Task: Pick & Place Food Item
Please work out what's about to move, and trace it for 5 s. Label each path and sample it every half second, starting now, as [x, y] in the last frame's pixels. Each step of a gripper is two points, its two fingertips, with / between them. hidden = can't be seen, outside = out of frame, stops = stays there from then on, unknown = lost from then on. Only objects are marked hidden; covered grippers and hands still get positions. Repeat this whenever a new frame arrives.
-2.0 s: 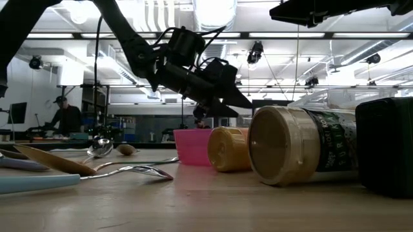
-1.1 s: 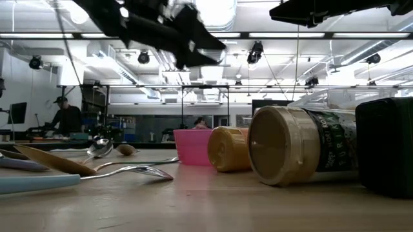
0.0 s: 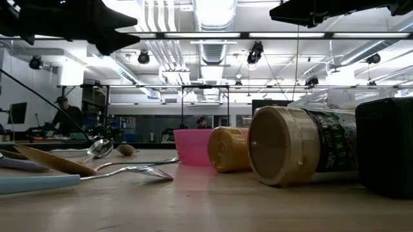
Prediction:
robot's left gripper: [140, 40]/[138, 23] [140, 42]/[137, 26] [138, 57]/[134, 43] [138, 57]/[134, 43] [138, 57]/[134, 43] [137, 58]/[134, 45] [136, 65]/[132, 52] [125, 99]/[119, 93] [108, 135]/[98, 135] stops
robot's right gripper: [269, 14]/[271, 18] [269, 14]/[271, 18] [269, 14]/[271, 18] [269, 13]/[271, 18] [264, 17]/[266, 25] [232, 72]/[235, 70] [224, 105]/[227, 101] [220, 109]/[225, 106] [226, 125]/[230, 116] [222, 140]/[223, 128] [225, 143]/[227, 130]

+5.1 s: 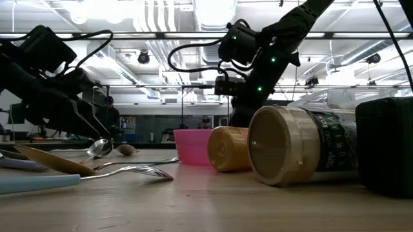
white and blue snack packet: hidden hidden hidden hidden [233, 114] [250, 88] [282, 63] [310, 48] [319, 74] [321, 95] [321, 98]
robot's right gripper: [226, 143]/[228, 131] [228, 142]/[229, 134] [228, 137]/[228, 136] [224, 127]/[224, 127] [229, 88]/[229, 88] [242, 58]/[242, 57] [278, 17]/[278, 17] [314, 23]/[314, 23] [322, 51]/[323, 51] [321, 74]/[321, 74] [317, 76]/[326, 74]

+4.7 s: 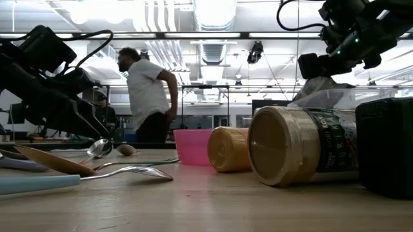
white and blue snack packet: [321, 98] [321, 99] [324, 103] [326, 107] stops
robot's right gripper: [321, 75]/[322, 75] [315, 76]/[331, 73] [305, 60]/[324, 58] [291, 54]/[308, 55] [270, 50]/[280, 58] [264, 34]/[267, 45] [265, 34]/[266, 46] [258, 26]/[256, 38] [253, 27]/[252, 40] [279, 49]/[275, 61] [316, 75]/[301, 83]

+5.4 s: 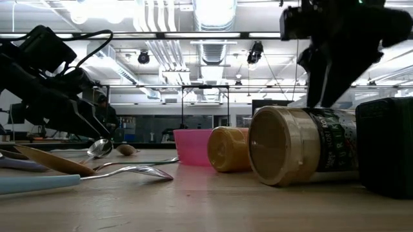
robot's right gripper: [324, 108]/[311, 108] [322, 131]/[310, 127] [316, 129]/[306, 125] [309, 115]/[301, 115] [313, 119]/[302, 118] [318, 135]/[306, 131] [321, 145]/[309, 138] [320, 143]/[307, 138] stops

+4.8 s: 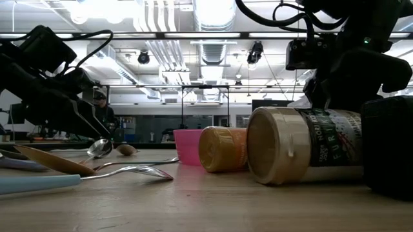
red rectangular tin: hidden hidden hidden hidden hidden hidden [260, 76] [263, 92] [266, 108] hidden hidden
robot's right gripper: [319, 142]/[309, 139] [319, 142]/[309, 139] [319, 142]/[310, 139] [319, 142]/[310, 139] [304, 116]/[298, 114] [262, 73]/[271, 76] [255, 72]/[268, 72] [253, 95]/[267, 97] [256, 113]/[273, 115] [254, 111]/[271, 114] [254, 111]/[271, 114]

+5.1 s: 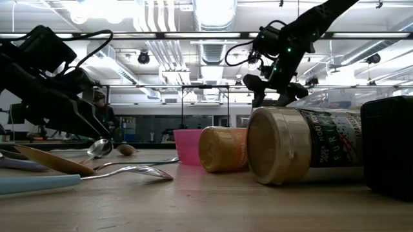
robot's right gripper: [254, 110]/[272, 113] [240, 85]/[256, 89] [220, 50]/[234, 54] [267, 52]/[274, 57] [342, 60]/[330, 68] [381, 105]/[358, 113] [403, 134]/[376, 137] [411, 153]/[382, 153] [403, 153]/[386, 153] [403, 152]/[386, 153] [322, 63]/[325, 73]

